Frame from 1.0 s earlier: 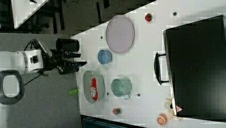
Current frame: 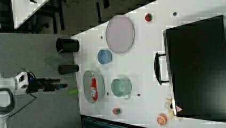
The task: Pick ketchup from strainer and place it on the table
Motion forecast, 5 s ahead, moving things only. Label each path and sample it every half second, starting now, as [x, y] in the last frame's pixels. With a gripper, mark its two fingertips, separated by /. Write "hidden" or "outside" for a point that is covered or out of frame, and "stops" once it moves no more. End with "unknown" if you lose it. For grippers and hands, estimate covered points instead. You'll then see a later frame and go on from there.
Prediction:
red ketchup bottle: [94, 88] [94, 88] [94, 88] [94, 88] [94, 87] [92, 88] [90, 90] [72, 80] [87, 74] [111, 69] [127, 67]
robot gripper: [60, 80]/[67, 86] [70, 84]/[76, 88] [80, 89]/[85, 91] [90, 93]/[94, 94] [93, 91]/[96, 92] [92, 91]/[96, 92] [89, 93]/[93, 94] [70, 85]/[75, 85] [86, 79]/[90, 80] [110, 74]/[114, 76] [126, 72]/[130, 75]

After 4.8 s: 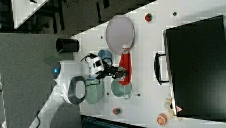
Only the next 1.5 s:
red ketchup bottle: [125, 66] [131, 69] [136, 71] [135, 71]
robot gripper: [124, 71]/[129, 74] [129, 75]/[133, 77] [125, 75]/[130, 77] [93, 63]/[102, 71]

